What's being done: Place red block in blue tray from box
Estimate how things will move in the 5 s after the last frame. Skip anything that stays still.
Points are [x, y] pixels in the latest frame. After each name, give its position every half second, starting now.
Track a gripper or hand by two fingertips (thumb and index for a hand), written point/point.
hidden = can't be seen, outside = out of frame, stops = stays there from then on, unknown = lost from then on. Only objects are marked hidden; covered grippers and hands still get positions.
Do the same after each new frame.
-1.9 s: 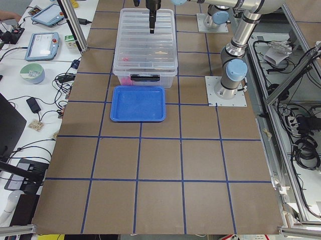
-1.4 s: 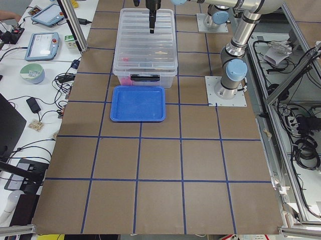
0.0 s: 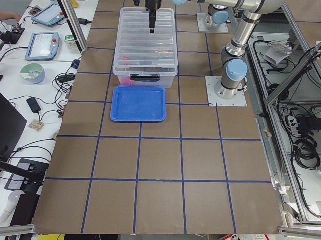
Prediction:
clear plastic box lid: [146, 40] [146, 32] [147, 23] [147, 20] stops
robot's left gripper: [152, 33]/[153, 24] [152, 34]/[153, 24] [152, 34]/[153, 24] [154, 38]/[155, 28] [152, 53]/[155, 43] [155, 63]/[157, 53] [158, 68]/[158, 57] [158, 71]/[158, 61] [159, 74]/[158, 64] [158, 75]/[157, 66] [157, 78]/[156, 68]
robot's right gripper: [148, 11]/[149, 4] [148, 5]/outside outside outside outside outside outside stops

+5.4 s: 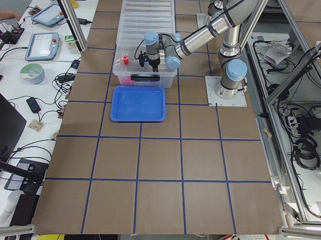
red block: hidden hidden hidden hidden [149, 66] [146, 82] [144, 98] [143, 101] [143, 103] stops
robot's left gripper: [157, 79]/[156, 70] [156, 80]/[155, 71] [155, 78]/[155, 74] [151, 71]/[151, 67] [148, 61]/[148, 57] [147, 84]/[147, 79] [143, 100]/[144, 96] [143, 106]/[144, 101] [142, 108]/[143, 97] [139, 86]/[141, 74] [142, 56]/[143, 46]
robot's right gripper: outside outside outside outside outside outside outside outside outside outside [154, 1]/outside

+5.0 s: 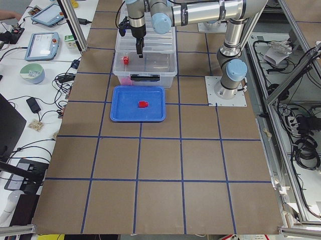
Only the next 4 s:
clear plastic box lid: [147, 23] [146, 32] [146, 35] [146, 38] stops
person's hand: [18, 22]/[21, 20] [18, 22]/[21, 20] [18, 22]/[21, 20] [18, 22]/[21, 20] [17, 23]/[20, 22] [16, 26]/[19, 24] stops
robot's left gripper: [141, 58]/[143, 48] [146, 43]/[148, 34] [147, 40]/[149, 30] [150, 39]/[151, 29] [150, 40]/[151, 30] [149, 38]/[151, 28] [149, 38]/[151, 28] [150, 38]/[152, 28] [152, 38]/[153, 28]
robot's right gripper: outside [153, 7]/[153, 1] [153, 9]/[153, 3] outside outside stops

